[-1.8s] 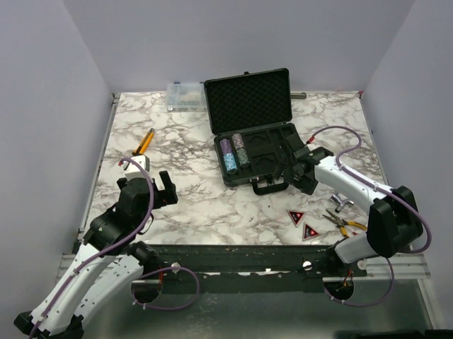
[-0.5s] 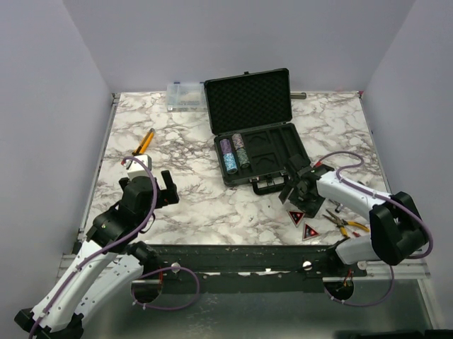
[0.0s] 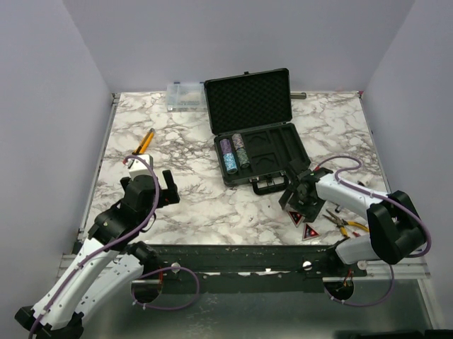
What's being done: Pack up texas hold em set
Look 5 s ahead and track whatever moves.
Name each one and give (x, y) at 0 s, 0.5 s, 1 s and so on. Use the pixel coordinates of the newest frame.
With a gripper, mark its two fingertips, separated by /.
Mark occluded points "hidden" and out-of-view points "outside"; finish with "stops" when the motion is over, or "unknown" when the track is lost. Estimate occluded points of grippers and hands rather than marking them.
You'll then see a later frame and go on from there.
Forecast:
red and black triangular button: (296, 217) (296, 217) (295, 215) (293, 202) (290, 170) (277, 140) (260, 136) (256, 139) stops
robot's right gripper: (285, 208)/(304, 220) (287, 210)/(301, 219) (288, 210)/(301, 218) (286, 195)/(298, 204) (286, 163)/(299, 172) (271, 129)/(284, 137) (251, 128)/(263, 136) (249, 130)/(259, 140) (253, 134)/(260, 145) (253, 132)/(261, 146) (251, 126)/(261, 145)

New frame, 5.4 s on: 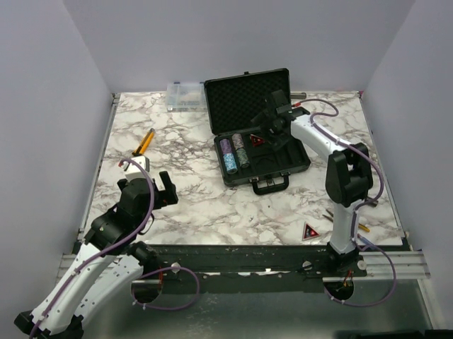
red and black triangular button: (309, 232) (309, 232) (309, 232) (309, 232) (309, 232) (309, 232) (307, 230) (301, 220) (297, 210) stops
robot's right gripper: (253, 128)/(267, 146) (270, 141)/(288, 156) (288, 178)/(309, 193) (291, 206)/(312, 221) (296, 218)/(317, 234) (300, 221)/(315, 240) (303, 227)/(313, 242) (297, 220)/(304, 227) (286, 200)/(302, 215) (289, 196)/(302, 214) (292, 193)/(301, 211)

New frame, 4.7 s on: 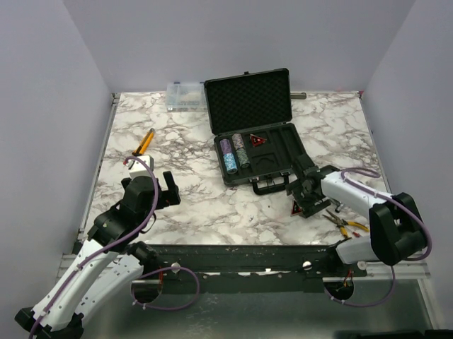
red and black triangular button: (297, 208) (296, 206) (296, 206) (294, 205) (294, 205) (299, 202) (304, 191) (301, 173) (290, 153) (281, 149) (274, 155)
robot's right gripper: (290, 195)/(301, 213) (292, 194)/(301, 210) (292, 195)/(301, 210) (292, 197)/(300, 209) (292, 197)/(301, 208) (296, 195)/(305, 206) (301, 185)/(311, 197) (303, 158)/(313, 169) (289, 140)/(301, 149) (267, 141)/(280, 144) (258, 151)/(271, 153)

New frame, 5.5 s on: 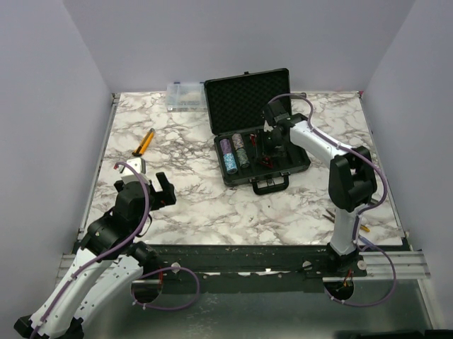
robot's left gripper: (145, 190)/(172, 185) (145, 190)/(171, 185) (145, 190)/(171, 185) (145, 190)/(172, 185) (146, 190)/(172, 185) (146, 190)/(172, 185) (153, 190)/(179, 188) (166, 169)/(193, 172) (173, 130)/(195, 128) (182, 91)/(195, 87) (189, 73)/(197, 68)
robot's right gripper: (257, 161)/(269, 161) (256, 161)/(269, 161) (258, 160)/(271, 160) (257, 159)/(270, 160) (257, 159)/(271, 160) (254, 151)/(274, 153) (262, 133)/(286, 136) (271, 142)/(296, 146) (282, 154)/(306, 160) (289, 165)/(313, 173) (289, 172)/(313, 177)

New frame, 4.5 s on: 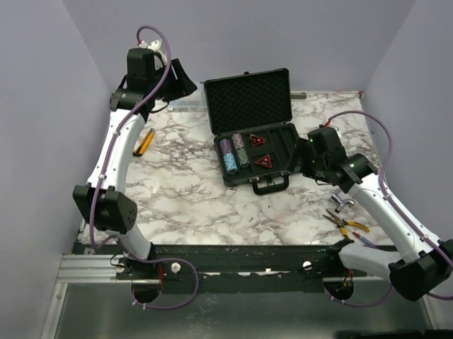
black poker case: (257, 131) (257, 131) (257, 131) (257, 131) (257, 131) (257, 131) (257, 131) (257, 131) (259, 135) (260, 139) (261, 141)
robot's left gripper: (183, 90)/(195, 86) (189, 73)/(197, 68) (186, 76)/(192, 69) (188, 82)/(191, 74) (196, 88)/(198, 82) (205, 89)/(205, 84) (207, 93)/(208, 89) (209, 97)/(210, 93) (218, 101)/(219, 98) (221, 110)/(222, 108) (219, 109)/(220, 108)
robot's right gripper: (289, 165)/(313, 173) (289, 172)/(313, 177) (289, 176)/(313, 179) (289, 178)/(312, 181) (288, 178)/(311, 181) (288, 178)/(310, 181) (288, 178)/(310, 181) (278, 151)/(293, 153) (264, 130)/(274, 131) (260, 132)/(263, 133) (259, 134)/(262, 135)

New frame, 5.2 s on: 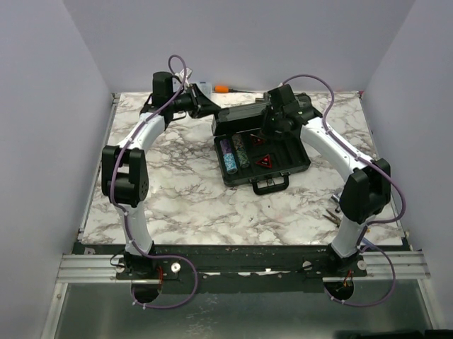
robot's left gripper: (220, 109)/(221, 108) (230, 124)/(231, 124) (231, 132)/(233, 131) (237, 129)/(238, 129) (246, 124)/(248, 124) (250, 133)/(250, 133) (254, 141)/(254, 141) (256, 148)/(256, 148) (250, 162)/(250, 162) stops
robot's right gripper: (260, 135)/(262, 135) (263, 145)/(265, 146) (273, 149)/(275, 150) (287, 165)/(298, 170) (286, 181)/(298, 187) (282, 186)/(293, 192) (284, 187)/(295, 192) (288, 185)/(294, 188) (284, 184)/(288, 188) (283, 186)/(285, 188) (281, 183)/(283, 184)

